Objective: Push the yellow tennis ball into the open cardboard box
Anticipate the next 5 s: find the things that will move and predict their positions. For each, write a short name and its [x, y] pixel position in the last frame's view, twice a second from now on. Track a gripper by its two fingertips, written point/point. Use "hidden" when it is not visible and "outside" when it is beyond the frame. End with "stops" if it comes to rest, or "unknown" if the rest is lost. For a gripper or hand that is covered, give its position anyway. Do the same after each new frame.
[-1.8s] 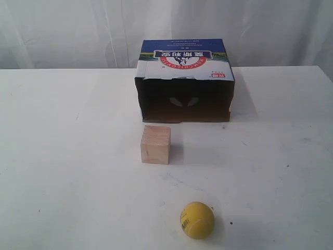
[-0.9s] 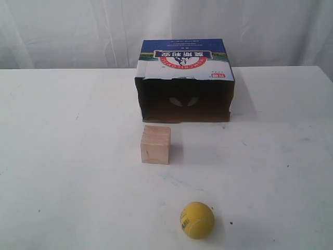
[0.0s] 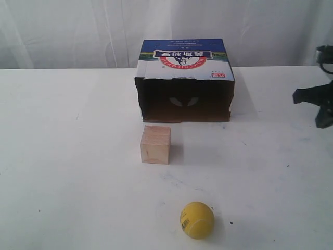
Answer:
yellow tennis ball: [197, 220] [197, 220] [195, 208] [193, 196] [192, 184] [192, 173] [193, 169] [193, 169] [194, 161] [198, 157] [201, 153]
robot's right gripper: [320, 125]/[320, 125] [190, 192]/[190, 192] [195, 211]/[195, 211] [190, 161]/[190, 161] [177, 164]/[177, 164] [177, 163]/[177, 163] [190, 146]/[190, 146] [190, 160]/[190, 160] [191, 145]/[191, 145] [191, 141]/[191, 141] [196, 154]/[196, 154]

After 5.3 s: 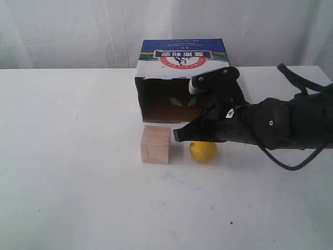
yellow tennis ball: [203, 150] [197, 140] [188, 109] [178, 84] [171, 88] [172, 90] [171, 92] [167, 92] [164, 88] [172, 79] [174, 75]
robot's right gripper: [195, 123]/[195, 123] [197, 160]/[197, 160] [196, 95]/[196, 95] [216, 114]/[216, 114] outside outside outside outside outside outside outside

